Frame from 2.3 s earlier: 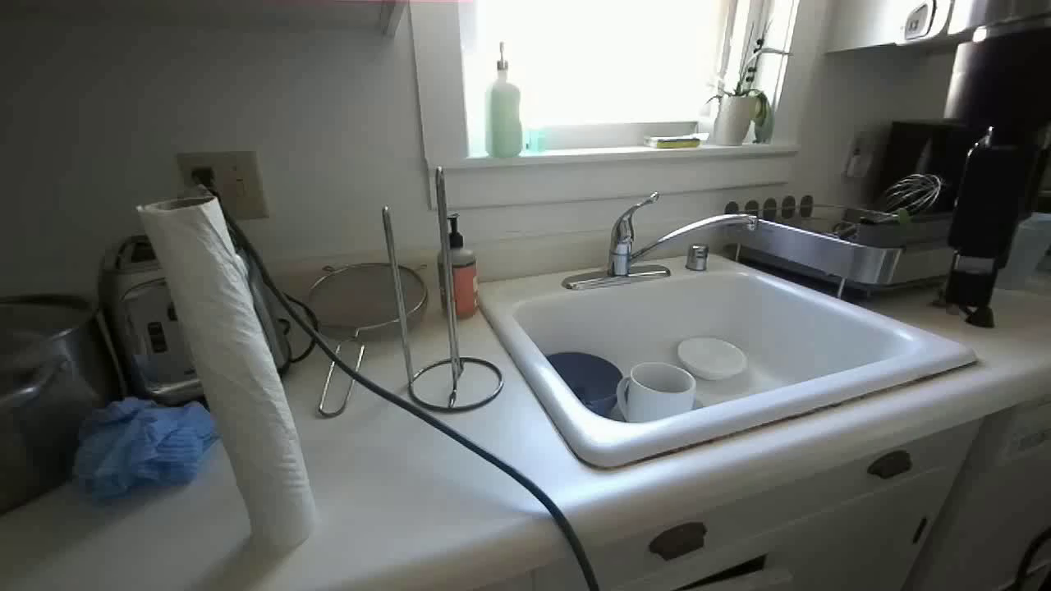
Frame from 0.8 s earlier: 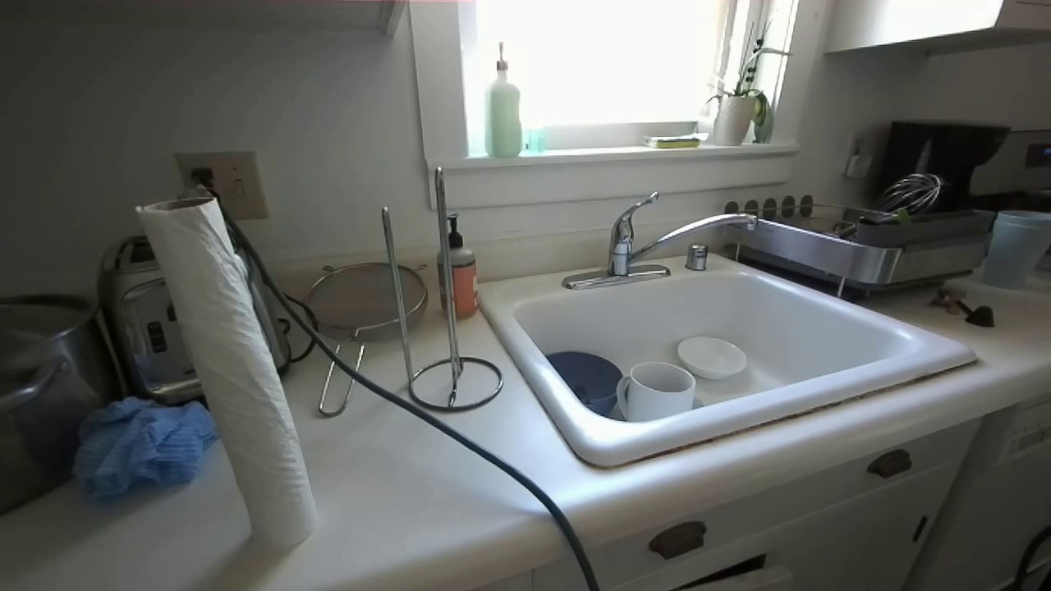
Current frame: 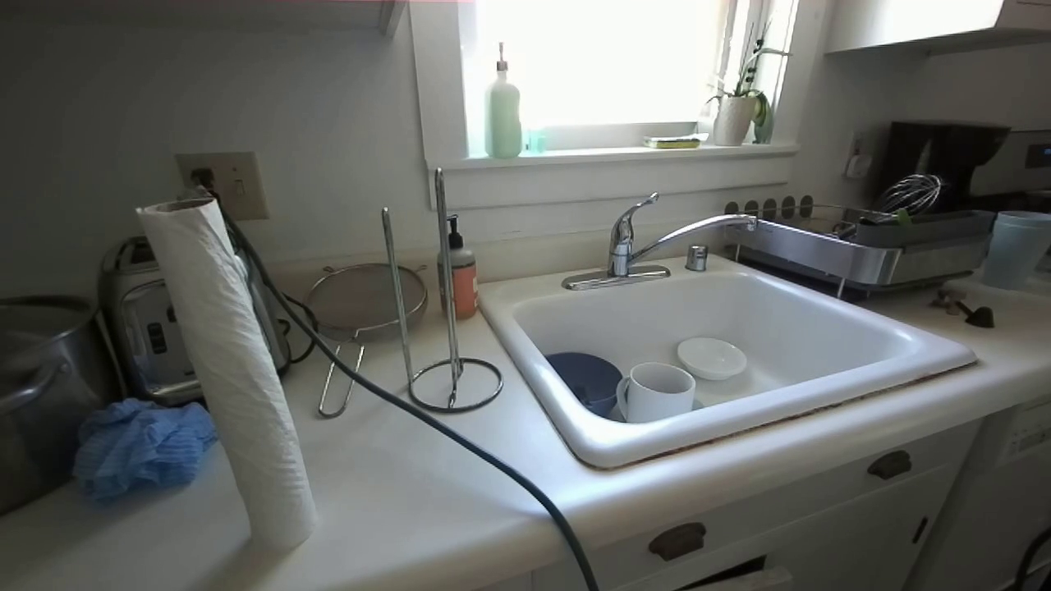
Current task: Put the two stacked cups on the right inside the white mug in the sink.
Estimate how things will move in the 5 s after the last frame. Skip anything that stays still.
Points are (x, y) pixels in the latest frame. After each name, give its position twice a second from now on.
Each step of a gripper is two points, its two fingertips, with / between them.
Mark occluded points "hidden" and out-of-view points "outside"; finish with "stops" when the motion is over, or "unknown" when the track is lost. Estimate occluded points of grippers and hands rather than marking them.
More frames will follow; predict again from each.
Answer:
gripper: outside outside outside outside outside outside outside (1049, 205)/(1019, 218) (1045, 218)/(1021, 226) (1030, 232)/(1021, 235) (1031, 232)/(1029, 232)

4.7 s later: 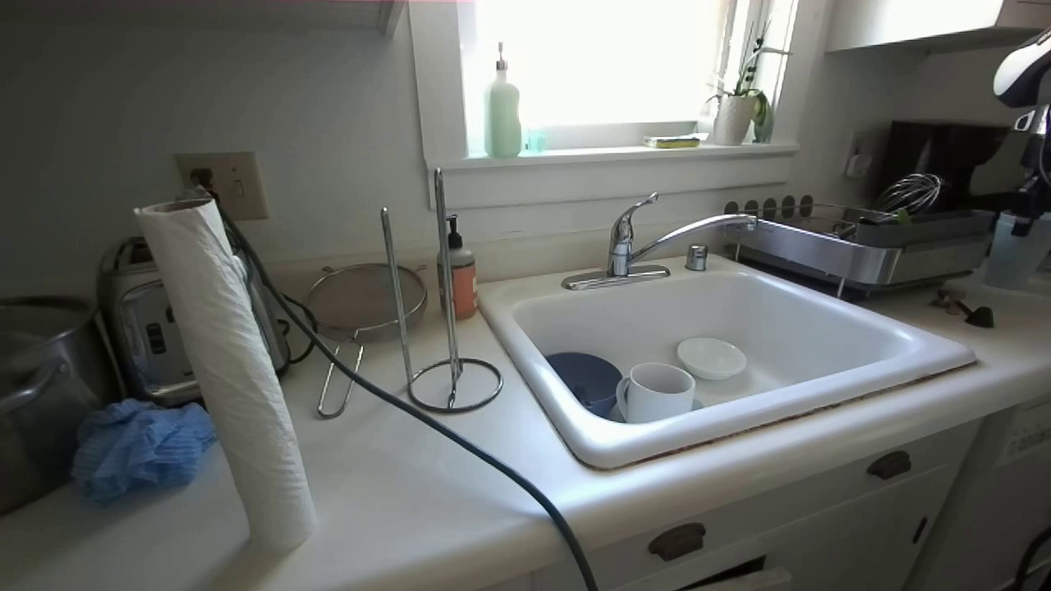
stacked light blue cups: (1017, 250) (1035, 251) hidden hidden hidden (906, 213) (909, 213) (901, 215) (844, 215) (795, 235) (764, 264)
gripper: (1027, 235)/(1023, 236) (1043, 230)/(1041, 230) outside outside (1015, 173)/(1013, 172) (908, 184)/(907, 184) (910, 184)/(909, 184) (906, 186)/(905, 186) (858, 185)/(858, 186) (790, 215)/(792, 217) (779, 242)/(781, 244)

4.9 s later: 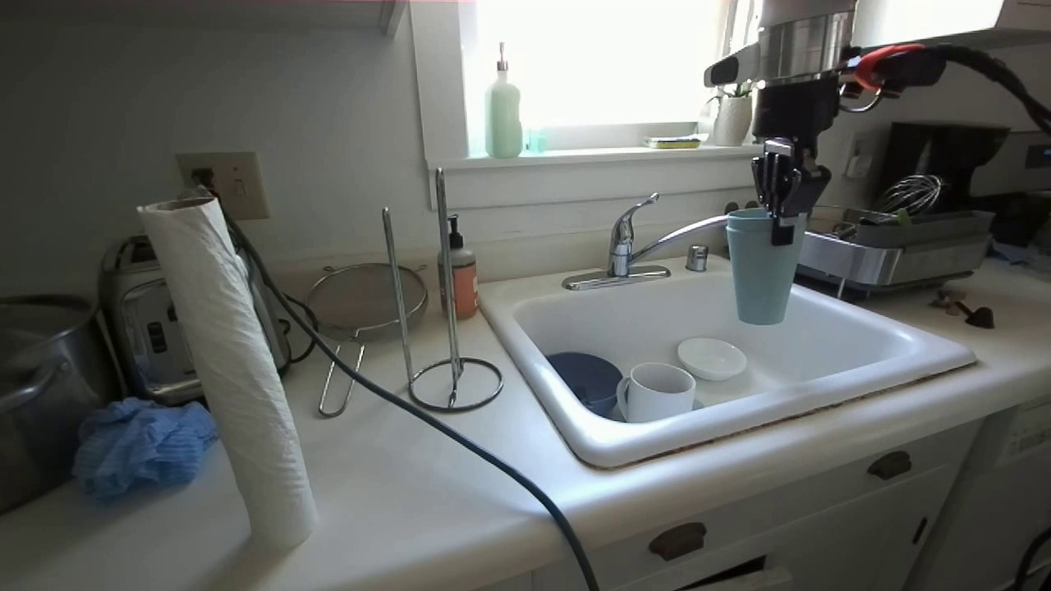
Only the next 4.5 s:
stacked light blue cups: (764, 264) (763, 264) (759, 267) (711, 271) (685, 298) (679, 316) (676, 332) (672, 350) (668, 368) (664, 385)
gripper: (778, 242)/(781, 244) (778, 242)/(781, 244) (776, 245)/(778, 247) (725, 251)/(727, 253) (696, 280)/(698, 282) (684, 307)/(686, 309) (686, 319)/(687, 321) (672, 327)/(673, 328) (676, 346)/(678, 351) (676, 334)/(685, 351)

